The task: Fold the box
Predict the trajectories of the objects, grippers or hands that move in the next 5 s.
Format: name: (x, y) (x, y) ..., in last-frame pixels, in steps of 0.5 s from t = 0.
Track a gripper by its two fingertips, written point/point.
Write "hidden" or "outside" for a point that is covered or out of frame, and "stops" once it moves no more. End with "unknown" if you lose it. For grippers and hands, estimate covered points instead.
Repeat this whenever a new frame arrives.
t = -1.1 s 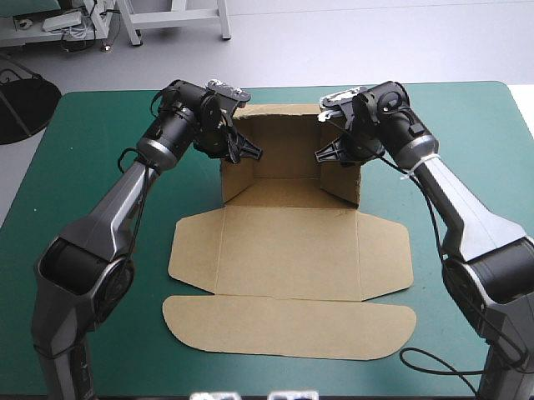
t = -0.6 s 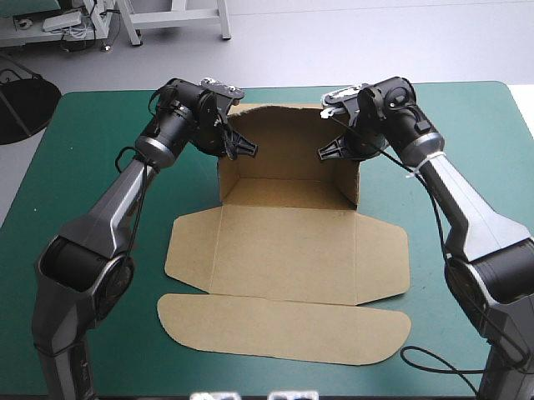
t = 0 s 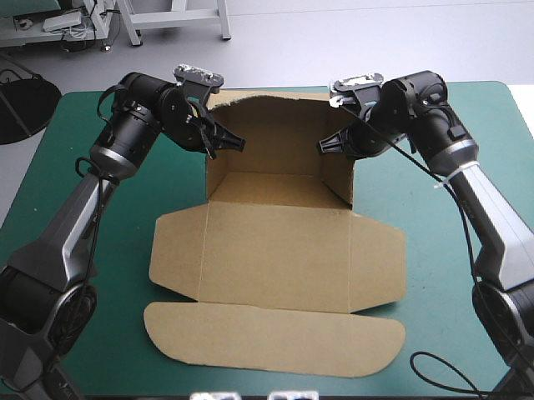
brown cardboard box: (277, 245) (271, 277) (271, 272) (277, 266) (283, 260) (288, 257) (291, 258) (291, 258) (291, 258) (292, 258) (312, 254)
left gripper: (242, 146)/(214, 155) (240, 177)/(211, 183) (244, 175)/(218, 181) (248, 173)/(224, 180) (252, 172)/(231, 180) (254, 166)/(235, 175) (254, 156)/(236, 167) (254, 128)/(228, 144) (213, 177)/(185, 178) (153, 265)/(127, 243) (119, 333)/(96, 308)
right gripper: (320, 148)/(350, 157) (320, 181)/(351, 193) (315, 176)/(346, 184) (315, 176)/(344, 183) (315, 177)/(342, 182) (317, 172)/(342, 177) (322, 159)/(345, 165) (331, 132)/(355, 141) (330, 132)/(353, 146) (326, 147)/(345, 165) (338, 145)/(367, 159)

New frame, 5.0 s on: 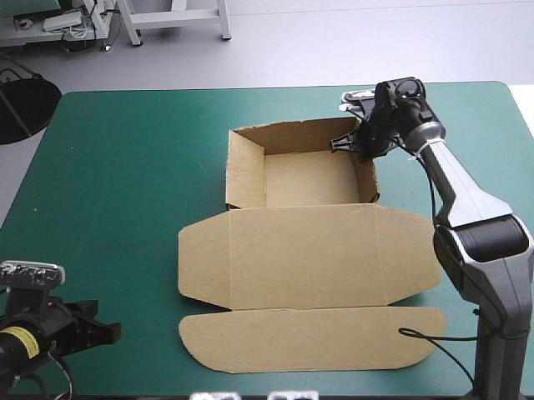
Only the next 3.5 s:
brown cardboard box: (308, 254) (398, 246) (442, 257) stops
left gripper: (119, 333)/(96, 308) (113, 338)/(91, 311) (112, 338)/(91, 310) (109, 335)/(85, 307) (112, 339)/(86, 312) (114, 361)/(91, 325) (115, 380)/(95, 335) (115, 380)/(95, 335)
right gripper: (333, 145)/(361, 159) (447, 139)/(479, 158) (516, 175)/(532, 187) (520, 173)/(532, 183) (511, 151)/(530, 170) (469, 240)/(492, 237) (431, 323)/(458, 299) (422, 334)/(449, 312)

